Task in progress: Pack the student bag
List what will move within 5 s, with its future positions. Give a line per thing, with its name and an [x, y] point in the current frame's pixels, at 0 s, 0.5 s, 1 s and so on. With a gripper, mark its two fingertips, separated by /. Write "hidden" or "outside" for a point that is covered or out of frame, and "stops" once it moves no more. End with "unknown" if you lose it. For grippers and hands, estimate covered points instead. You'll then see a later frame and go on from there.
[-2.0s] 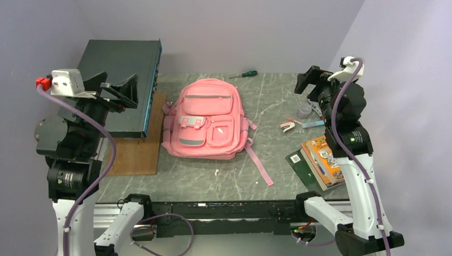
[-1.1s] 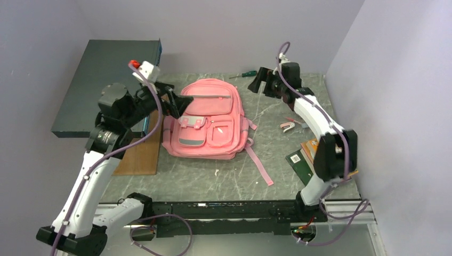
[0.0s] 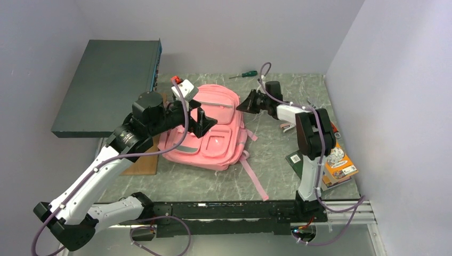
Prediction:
pink backpack: [204, 128] [210, 147] [213, 148] [213, 148] [215, 146] [218, 135] [222, 130] [223, 127] stops
robot's left gripper: [201, 105]/[217, 120] [215, 117]/[230, 131] [223, 159]/[240, 171] [227, 168]/[243, 179] [220, 161]/[237, 167] [202, 145]/[220, 151] [201, 134]/[220, 139] [201, 130]/[220, 135] [193, 123]/[214, 128] [178, 119]/[199, 126] [182, 133]/[201, 138]
robot's right gripper: [237, 109]/[237, 109] [250, 133]/[250, 133] [252, 131]/[260, 132] [246, 113]/[259, 116] [254, 127]/[254, 127] [248, 151]/[249, 151] [248, 150]/[256, 150] [250, 136]/[265, 137] [233, 119]/[246, 117] [207, 118]/[214, 114] [204, 121]/[208, 117]

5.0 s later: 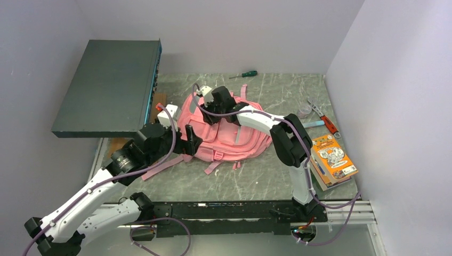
robot's left gripper: [182, 134]/[202, 139] [192, 157]/[206, 158] [197, 160]/[208, 158] [194, 161]/[206, 160] [198, 162]/[208, 159] [199, 162]/[209, 159] [195, 158]/[211, 156] [198, 135]/[214, 142] [194, 135]/[212, 147] stops
robot's right gripper: [204, 121]/[208, 117] [205, 121]/[205, 121] [205, 127]/[210, 122] [205, 131]/[208, 124] [206, 127]/[206, 127] [202, 139]/[204, 138] [232, 114]/[247, 111] [299, 113]/[310, 124] [316, 122]/[321, 132] stops

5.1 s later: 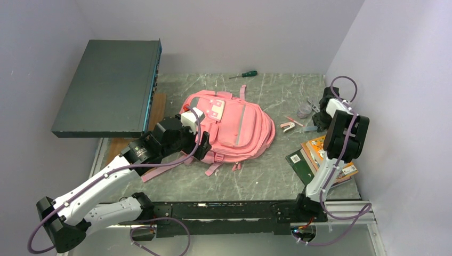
light blue highlighter: [310, 129] [312, 122] [273, 130] [235, 138] [225, 139] [224, 129] [225, 122] [233, 111] [244, 102] [244, 122] [242, 122]
robot's left gripper: [193, 134]/[211, 146] [192, 133]/[210, 143] [208, 128]/[222, 128] [213, 127]/[221, 123] [219, 132]/[220, 131] [214, 116]/[215, 115] [216, 110]/[216, 109] [216, 107]/[216, 107] [195, 108]/[213, 107] [203, 126]/[208, 127] [201, 128]/[211, 130]
robot's right gripper: [317, 126]/[319, 131] [322, 114]/[324, 117] [241, 117]/[244, 117] [222, 138]/[224, 135] [218, 140]/[221, 136] [234, 129]/[241, 129] [236, 124]/[235, 125] [232, 126]/[231, 126] [252, 114]/[253, 114] [249, 130]/[251, 130] [247, 130]/[249, 130]

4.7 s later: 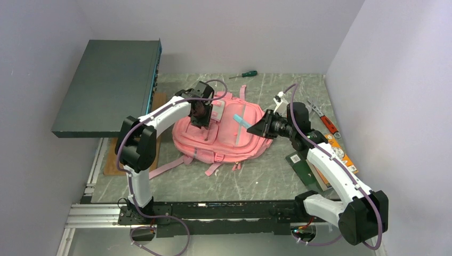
light blue highlighter: [243, 122] [241, 122] [238, 124] [236, 127] [230, 131] [219, 135] [211, 136] [210, 137] [209, 139] [208, 140] hidden
robot's right gripper: [249, 130]/[250, 130] [247, 130]/[248, 130] [245, 131]/[246, 131] [242, 133]/[243, 133] [236, 138]/[237, 138] [222, 136]/[223, 137] [216, 140]/[217, 141] [211, 135]/[217, 139] [214, 142]/[215, 142] [213, 145]/[214, 146] [205, 136]/[206, 136]

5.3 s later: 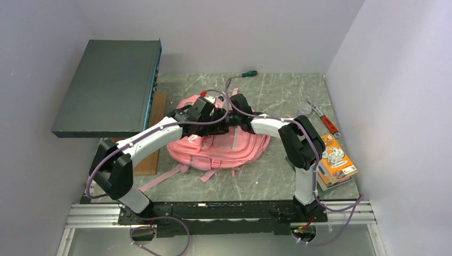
pink backpack: [218, 133] [219, 134] [219, 135] [220, 136] [220, 136] [220, 136] [221, 137] [222, 138] [223, 139] stops
thin orange pen: hidden hidden [299, 122] [299, 122] [299, 125] [297, 127] [287, 125] [236, 137] [225, 135] [220, 138] [211, 142]
small pink and white stapler: hidden [287, 127] [287, 127] [287, 127] [286, 130] [284, 134] [284, 135] hidden hidden [284, 135] [284, 135]
robot's left gripper: [202, 131]/[202, 131] [203, 132]/[203, 132] [204, 134]/[204, 134] [205, 136]/[205, 136] [205, 136]/[205, 136] [205, 136]/[205, 136] [207, 136]/[207, 136] stops
robot's right gripper: [203, 132]/[205, 133] [235, 125]/[240, 126] [301, 127]/[308, 135] [307, 122]/[310, 132] [307, 126]/[308, 133] [306, 130]/[306, 130] [307, 118]/[307, 118] [242, 124]/[242, 124] [233, 122]/[233, 122] [229, 126]/[229, 126] [209, 143]/[213, 145]

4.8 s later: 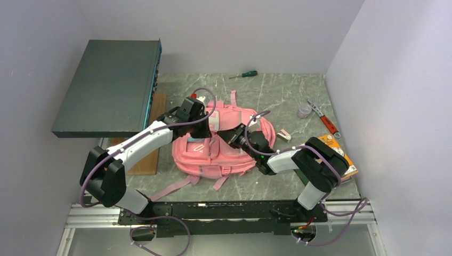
pink backpack: [222, 141] [225, 142] [226, 143] [227, 143] [227, 143] [227, 143] [227, 143] [226, 143] [221, 147] [215, 151] [215, 151]
light blue highlighter: [196, 140] [201, 143] [203, 145] [203, 146] [203, 146] [203, 146] [203, 146] hidden hidden [192, 157] [192, 157]
robot's left gripper: [211, 136]/[211, 136] [210, 135]/[210, 135] [206, 145]/[216, 147] [211, 145]/[221, 147] [212, 146]/[218, 147] [211, 146]/[220, 148] [212, 147]/[216, 148] [212, 142]/[212, 142] [210, 148]/[220, 151] [195, 141]/[215, 144] [179, 158]/[198, 160]
robot's right gripper: [217, 133]/[217, 133] [215, 144]/[222, 146] [221, 129]/[227, 129] [225, 131]/[229, 134] [223, 132]/[226, 135] [221, 135]/[221, 135] [223, 137]/[224, 137] [226, 139]/[226, 139] [220, 145]/[220, 146] [212, 151]/[220, 155] [218, 144]/[224, 143]

